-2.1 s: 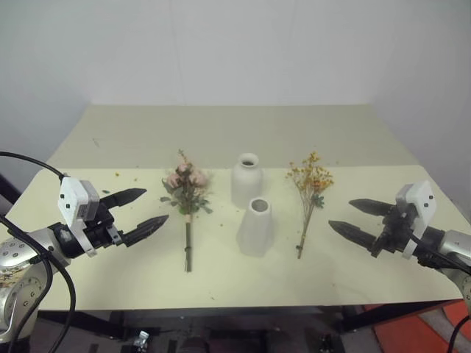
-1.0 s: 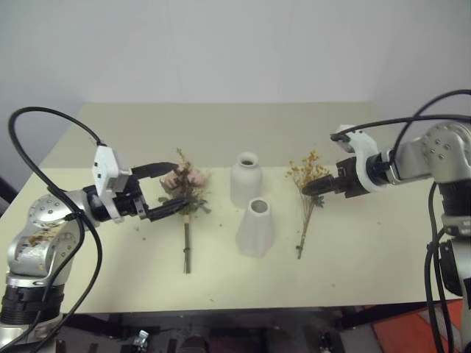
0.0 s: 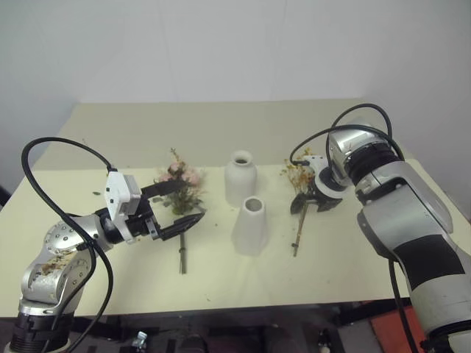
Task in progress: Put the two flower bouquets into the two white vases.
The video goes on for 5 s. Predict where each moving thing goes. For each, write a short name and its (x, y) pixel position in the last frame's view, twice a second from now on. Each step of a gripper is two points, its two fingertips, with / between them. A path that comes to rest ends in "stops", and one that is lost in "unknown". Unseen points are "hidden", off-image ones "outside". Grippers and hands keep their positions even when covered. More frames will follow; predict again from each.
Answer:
yellow flower bouquet: (307, 194) (302, 193) (299, 174) (310, 96) (289, 47) (257, 49) (237, 65) (238, 88) (238, 123) stops
left gripper: (188, 183)/(205, 213) (188, 184)/(205, 215) (187, 177)/(204, 209) (190, 154)/(203, 188) (192, 152)/(203, 186) (191, 153)/(202, 186) (191, 153)/(202, 186) (191, 154)/(202, 187) (187, 155)/(199, 187) (164, 158)/(180, 186) (152, 181)/(172, 197)
right gripper: (303, 201)/(291, 213) (302, 210)/(295, 214) (309, 194)/(305, 198) (305, 133)/(303, 137) (276, 87)/(272, 91) (252, 92)/(248, 95) (241, 112)/(237, 115) (244, 129)/(239, 133) (250, 137)/(238, 148) (274, 142)/(258, 158) (291, 147)/(274, 170)

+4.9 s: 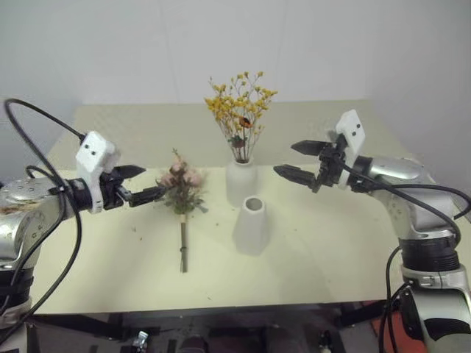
pink rose bouquet: (184, 200) (184, 200) (181, 200) (169, 129) (158, 58) (199, 34) (258, 49) (274, 64) (278, 74) (282, 85) (283, 104)
left gripper: (146, 170)/(169, 188) (177, 226)/(188, 232) (175, 215)/(185, 218) (170, 156)/(180, 159) (166, 97)/(174, 99) (212, 71)/(220, 72) (260, 102)/(268, 104) (271, 118)/(279, 121) (274, 130)/(282, 133) (276, 142)/(284, 145) (264, 156)/(272, 163)
right gripper: (291, 146)/(273, 168) (292, 151)/(280, 177) (303, 169)/(307, 204) (312, 175)/(315, 210) (320, 181)/(324, 216) (330, 180)/(332, 215) stops

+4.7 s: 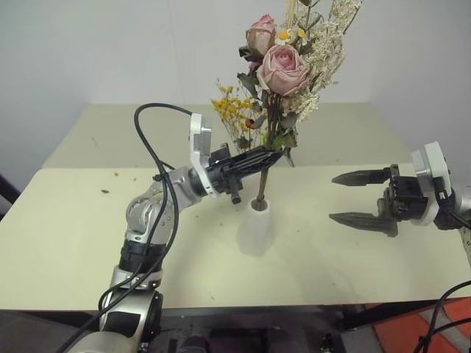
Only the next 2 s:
pink rose bouquet: (284, 93) (282, 112) (280, 132) (279, 147) (279, 147)
left gripper: (277, 147)/(285, 151) (255, 161)/(263, 172) (233, 175)/(241, 193) (201, 188)/(211, 211) (147, 201)/(159, 225)
right gripper: (331, 180)/(328, 215) (331, 180)/(328, 215) (331, 181)/(328, 215) (332, 183)/(329, 216) (346, 187)/(338, 215)

